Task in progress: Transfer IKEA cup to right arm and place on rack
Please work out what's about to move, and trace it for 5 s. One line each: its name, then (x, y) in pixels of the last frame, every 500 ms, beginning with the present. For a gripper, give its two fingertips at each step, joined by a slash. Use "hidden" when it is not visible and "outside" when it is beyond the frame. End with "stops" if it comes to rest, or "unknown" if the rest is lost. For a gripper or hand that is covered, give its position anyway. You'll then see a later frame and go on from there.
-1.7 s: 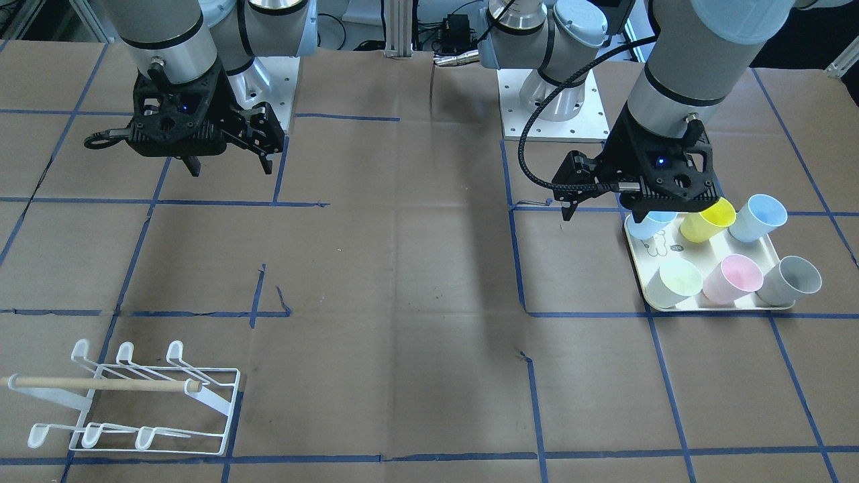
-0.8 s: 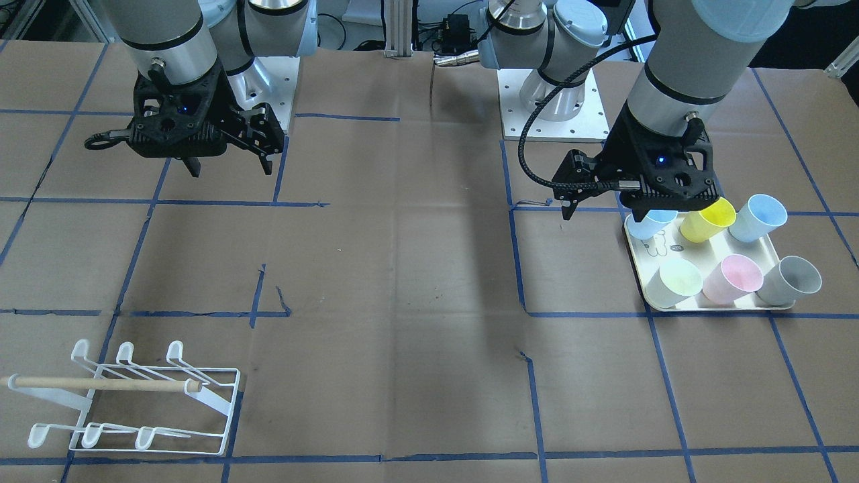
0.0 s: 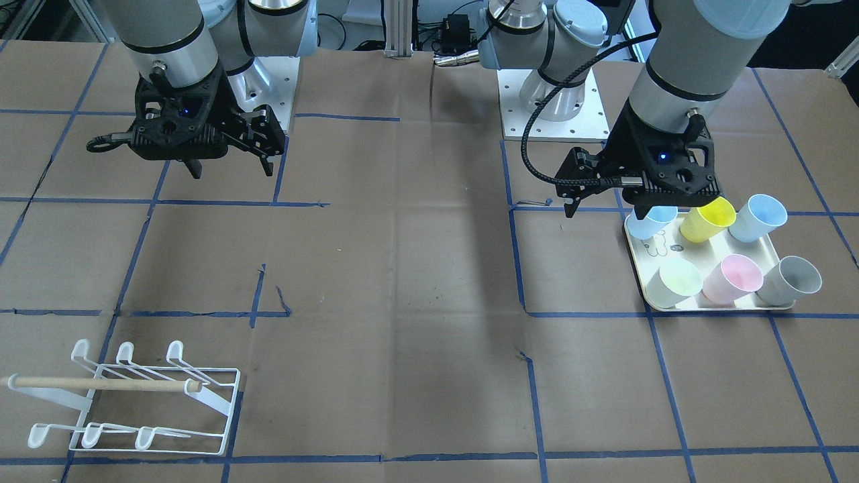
white cup: (674, 282) (674, 282) (674, 282) (674, 282) (674, 282) (674, 282) (674, 282) (675, 283) (676, 284) (697, 284) (737, 283)
robot's left gripper: (644, 216)/(580, 214) (735, 218)/(673, 218) (771, 217)/(716, 219) (744, 231)/(695, 235) (710, 255)/(662, 259) (691, 273)/(644, 272) (676, 269)/(631, 268) (680, 271)/(639, 272) (665, 276)/(660, 276) (695, 273)/(694, 273) (739, 260)/(737, 260)
robot's right gripper: (268, 170)/(203, 172) (269, 168)/(204, 171) (277, 187)/(212, 192) (298, 218)/(237, 218) (326, 232)/(270, 236) (351, 226)/(310, 236) (348, 212)/(322, 229) (351, 221)/(333, 241) (367, 223)/(351, 242) (361, 220)/(354, 237) (350, 207)/(345, 231)

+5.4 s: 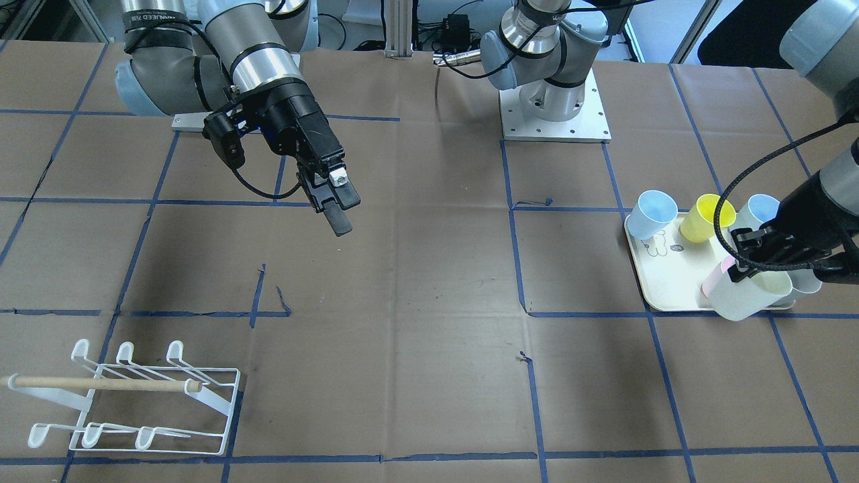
white cup: (749, 293) (675, 302) (601, 311) (531, 313) (480, 284) (430, 255) (417, 250) stops
robot's left gripper: (736, 277)/(734, 277) (699, 326)/(698, 325) (604, 322)/(603, 321) (519, 277)/(518, 275) (443, 231)/(442, 229) (426, 225)/(424, 223) (416, 222)/(415, 220) stops
robot's right gripper: (351, 207)/(345, 231) (351, 208)/(345, 231) (355, 197)/(349, 221) (357, 192)/(350, 215) (355, 196)/(348, 218) (344, 209)/(345, 224) (371, 214)/(371, 224) (387, 229)/(384, 237) (394, 242)/(390, 248) (402, 254)/(396, 257) (405, 259)/(399, 261)

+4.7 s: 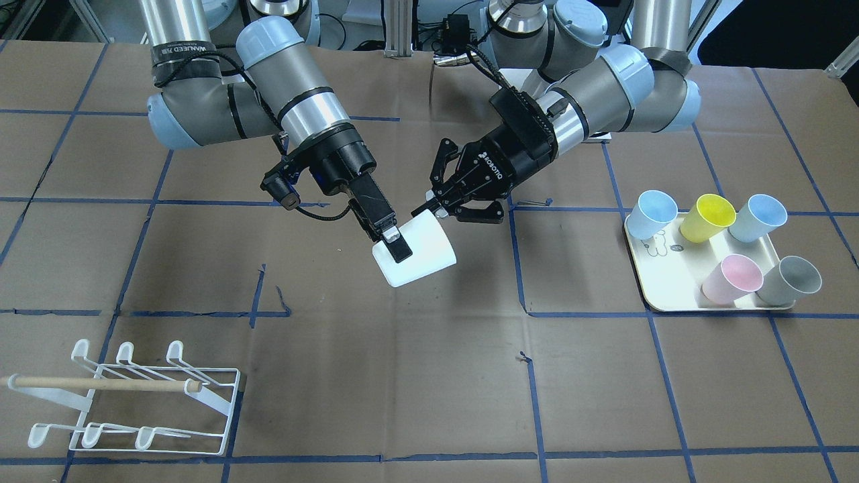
white cup: (415, 250) (415, 250) (415, 249) (415, 249) (415, 248) (394, 265) (330, 296) (245, 330) (160, 365) (126, 396) (107, 423)
robot's left gripper: (414, 221)/(413, 220) (414, 222)/(413, 220) (414, 222)/(413, 220) (417, 225)/(410, 215) (441, 238)/(405, 187) (490, 259)/(446, 209) (561, 297)/(505, 268) (632, 313)/(571, 309) (635, 253)/(572, 256) (629, 206)/(565, 208) (661, 185)/(598, 188)
robot's right gripper: (404, 257)/(398, 259) (405, 260)/(399, 262) (408, 263)/(403, 264) (408, 263)/(404, 264) (408, 263)/(403, 264) (397, 274)/(394, 274) (312, 317)/(312, 317) (226, 345)/(206, 347) (161, 371)/(122, 371) (123, 417)/(65, 419) (127, 432)/(66, 435)

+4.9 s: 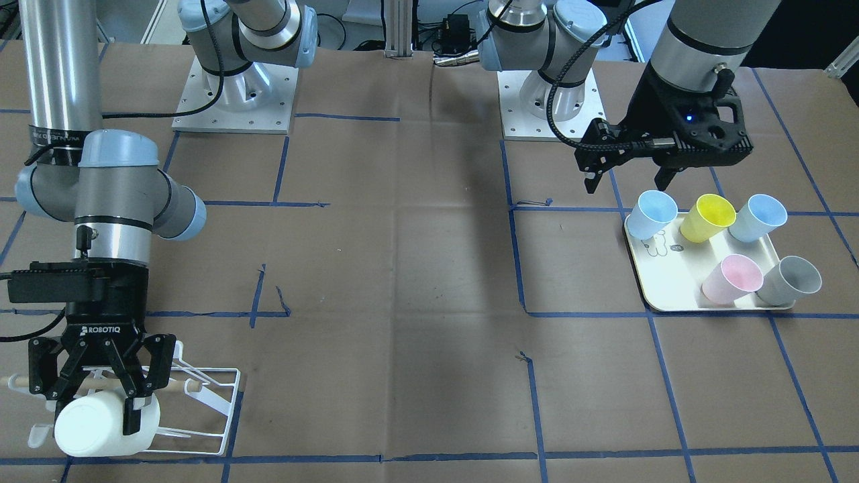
white cup: (106, 423) (116, 428) (125, 433) (139, 437) (153, 439) stops
light blue cup: (651, 215) (651, 215) (651, 215) (651, 215) (651, 215) (651, 215) (662, 215) (679, 215) (696, 216) (725, 234) (775, 269)
robot's left gripper: (655, 187)/(592, 190) (699, 160)/(644, 159) (705, 150)/(656, 148) (689, 178)/(643, 176) (669, 203)/(626, 202) (657, 205)/(616, 203) (653, 207)/(620, 206) (638, 209)/(637, 209) (672, 208)/(671, 208) (735, 201)/(733, 201) (790, 229)/(788, 229)
robot's right gripper: (125, 431)/(64, 434) (140, 442)/(82, 444) (146, 444)/(90, 447) (156, 438)/(81, 440) (156, 426)/(76, 431) (157, 365)/(66, 375) (191, 255)/(108, 273) (267, 206)/(210, 234) (291, 171)/(267, 210) (280, 172)/(291, 205) (276, 176)/(297, 205)

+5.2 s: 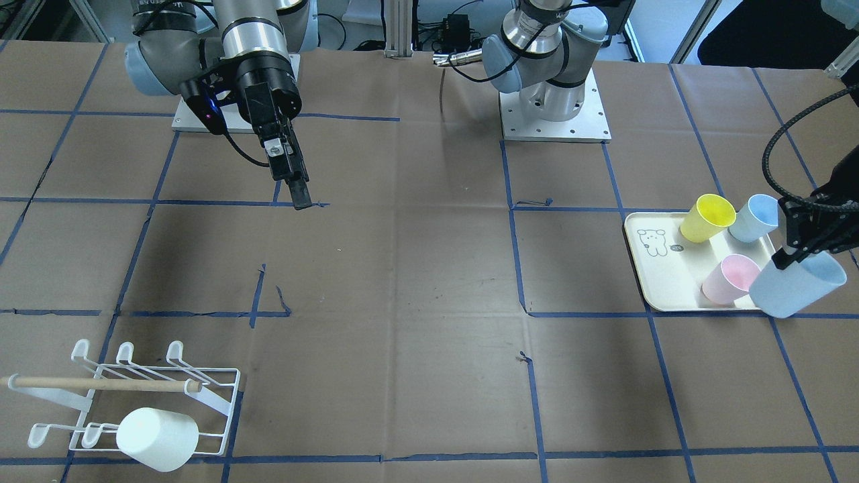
light blue cup: (797, 284) (701, 319) (605, 354) (534, 334) (472, 294) (440, 277) (431, 274) stops
robot's left gripper: (780, 264)/(778, 264) (718, 329)/(716, 328) (597, 337)/(595, 335) (515, 296)/(514, 294) (461, 263)/(460, 261) (431, 249)/(430, 247) stops
robot's right gripper: (283, 180)/(303, 207) (304, 186)/(319, 209) (318, 212)/(329, 222) (318, 213)/(329, 222) (322, 212)/(332, 221) (355, 208)/(360, 215) (370, 214)/(366, 224) (383, 242)/(381, 244) (391, 261)/(389, 260) (404, 277)/(400, 274) (418, 282)/(411, 277)

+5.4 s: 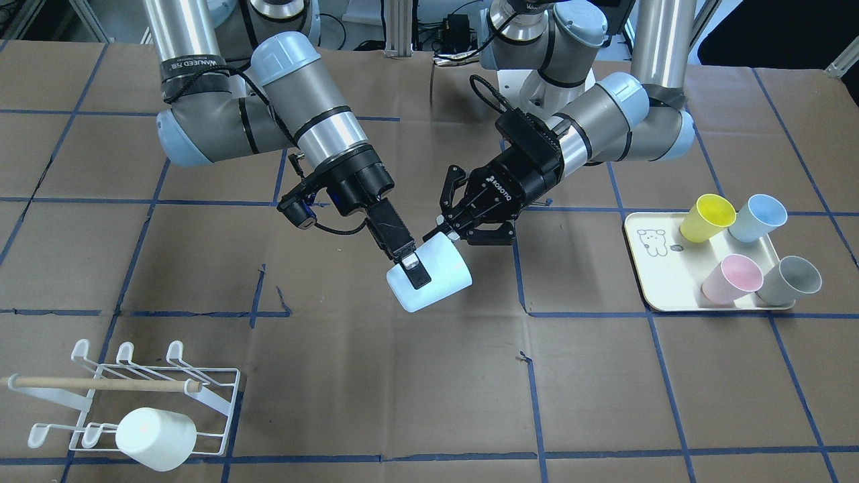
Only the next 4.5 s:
light blue cup: (429, 274) (429, 273) (429, 273) (429, 272) (426, 273) (401, 285) (312, 319) (209, 351) (67, 372) (3, 373)
robot's left gripper: (426, 246)/(425, 245) (426, 246)/(425, 244) (426, 246)/(425, 244) (437, 259)/(417, 233) (465, 268)/(423, 218) (562, 301)/(507, 255) (649, 354)/(585, 327) (689, 373)/(621, 364) (658, 274)/(595, 277) (646, 203)/(586, 209)
robot's right gripper: (425, 285)/(417, 280) (427, 287)/(419, 282) (430, 289)/(423, 285) (431, 289)/(424, 285) (430, 289)/(423, 285) (410, 301)/(406, 297) (335, 333)/(326, 333) (223, 367)/(198, 368) (81, 386)/(40, 381) outside

